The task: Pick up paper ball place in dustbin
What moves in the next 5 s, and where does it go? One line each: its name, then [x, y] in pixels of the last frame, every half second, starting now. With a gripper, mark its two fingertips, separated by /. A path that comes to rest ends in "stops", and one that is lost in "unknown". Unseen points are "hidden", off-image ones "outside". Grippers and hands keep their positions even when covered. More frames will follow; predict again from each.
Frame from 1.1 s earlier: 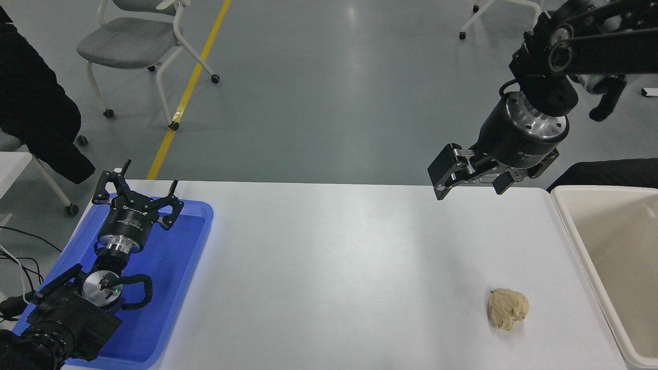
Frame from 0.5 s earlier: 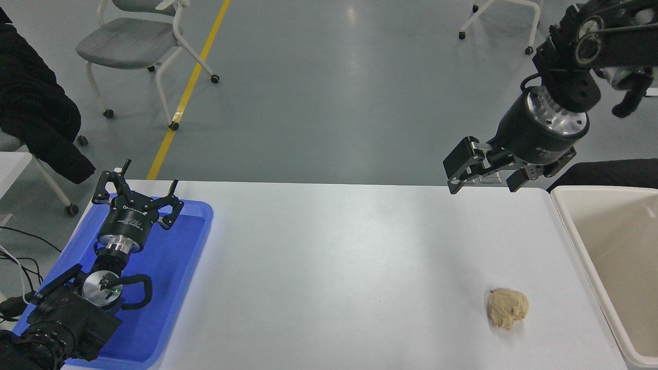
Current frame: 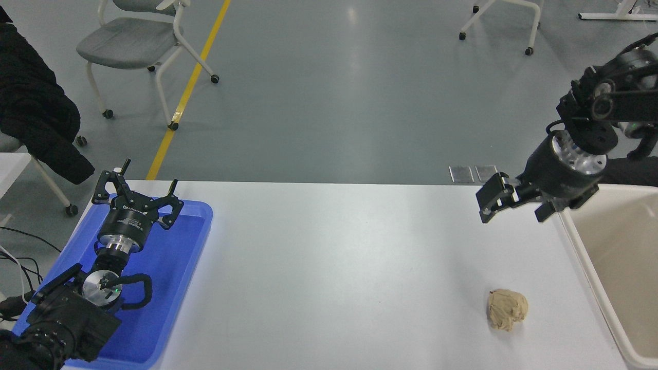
crumpled brown paper ball: [508, 308] [508, 308] [508, 308] [504, 307] [525, 280] [573, 211] [611, 183] hidden hidden hidden [651, 265]
robot's right gripper: [489, 217]/[539, 217] [503, 265]/[548, 267] [492, 299]/[533, 302] [502, 310]/[502, 310] [520, 283]/[520, 283] [573, 212]/[573, 212] [611, 180]/[611, 180] outside outside outside [632, 262]/outside

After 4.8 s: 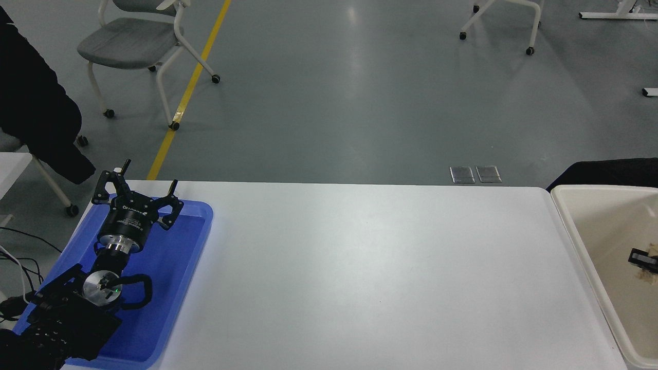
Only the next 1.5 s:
robot's right gripper: [636, 259]/outside [630, 264]/outside [601, 199]/[627, 232] [493, 132]/[471, 169]

